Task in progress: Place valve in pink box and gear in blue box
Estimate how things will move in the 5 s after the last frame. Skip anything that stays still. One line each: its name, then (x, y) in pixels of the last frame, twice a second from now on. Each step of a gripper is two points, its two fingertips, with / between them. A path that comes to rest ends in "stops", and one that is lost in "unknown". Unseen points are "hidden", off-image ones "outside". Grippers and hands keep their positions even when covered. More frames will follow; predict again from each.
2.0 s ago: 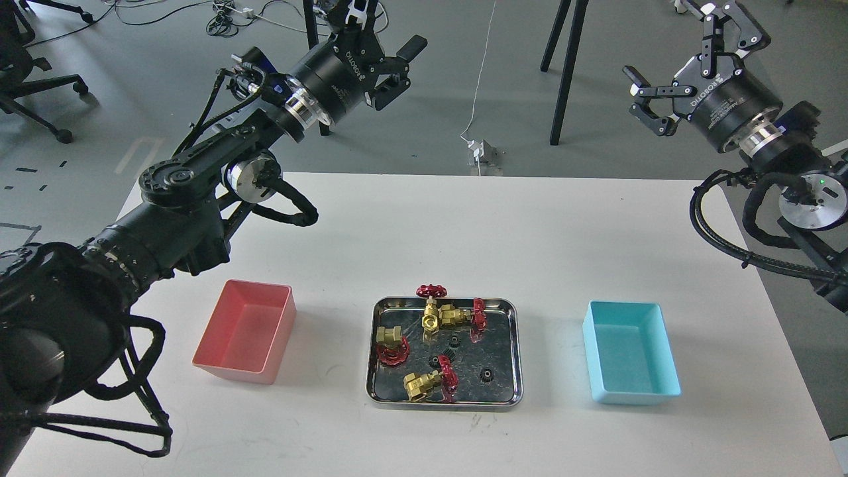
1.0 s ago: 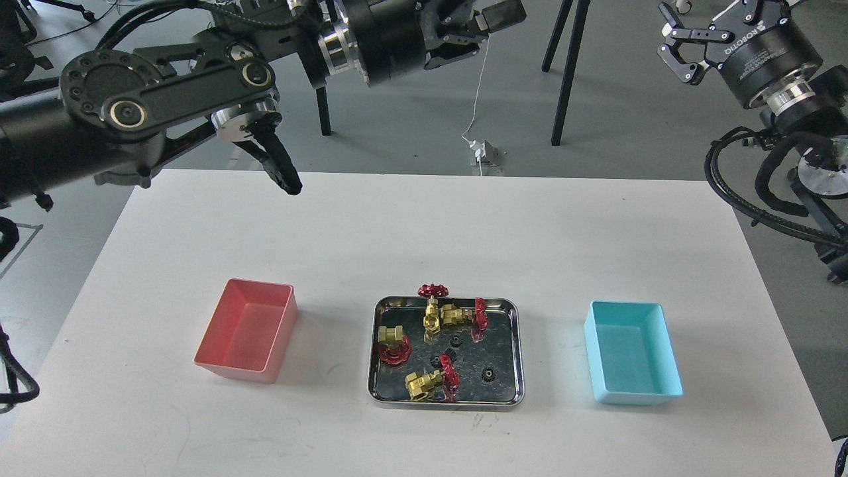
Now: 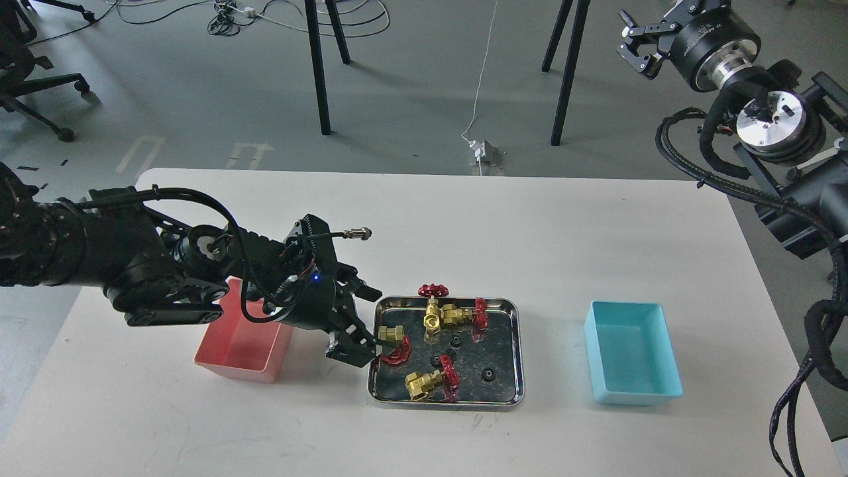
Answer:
brass valve with red handwheel: (392, 346) (392, 346) (392, 346) (392, 346) (395, 344) (395, 321) (355, 274) (256, 290) (237, 297) (252, 316) (250, 330)
robot's left gripper: (382, 352)/(369, 304) (376, 352)/(365, 316) (401, 359)/(391, 327) (391, 352)/(382, 327) (389, 347)/(385, 334) (395, 330)/(392, 321) (358, 265)/(353, 256) (257, 286)/(251, 278) (223, 300)/(216, 292) (247, 324)/(238, 313) (262, 311)/(238, 284)
robot's right gripper: outside/(624, 10) outside/(626, 28) outside/(629, 38) outside/(630, 44) outside/(632, 53) (688, 3)/(633, 55) outside outside outside outside outside

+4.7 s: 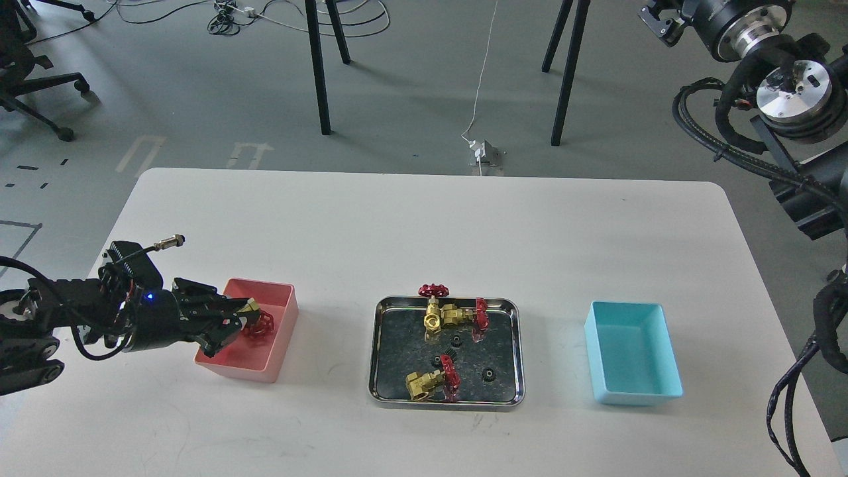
brass valve with red handwheel: (254, 319) (247, 337) (241, 350) stops
small black gear: (488, 375) (488, 375) (488, 375) (488, 375) (488, 375) hidden hidden hidden hidden hidden (613, 266)
robot's left gripper: (252, 331)/(233, 308) (274, 264)/(247, 241) outside outside outside outside outside/(344, 3) outside/(344, 8) outside/(344, 10) outside/(348, 15) outside/(371, 23)
robot's right gripper: outside outside (493, 175)/(538, 169) (509, 369)/(524, 335) (492, 382)/(501, 353) (484, 388)/(492, 362) (480, 385)/(488, 360) (482, 384)/(489, 364) (483, 378)/(485, 373) (487, 343)/(488, 342) (597, 255)/(599, 254)

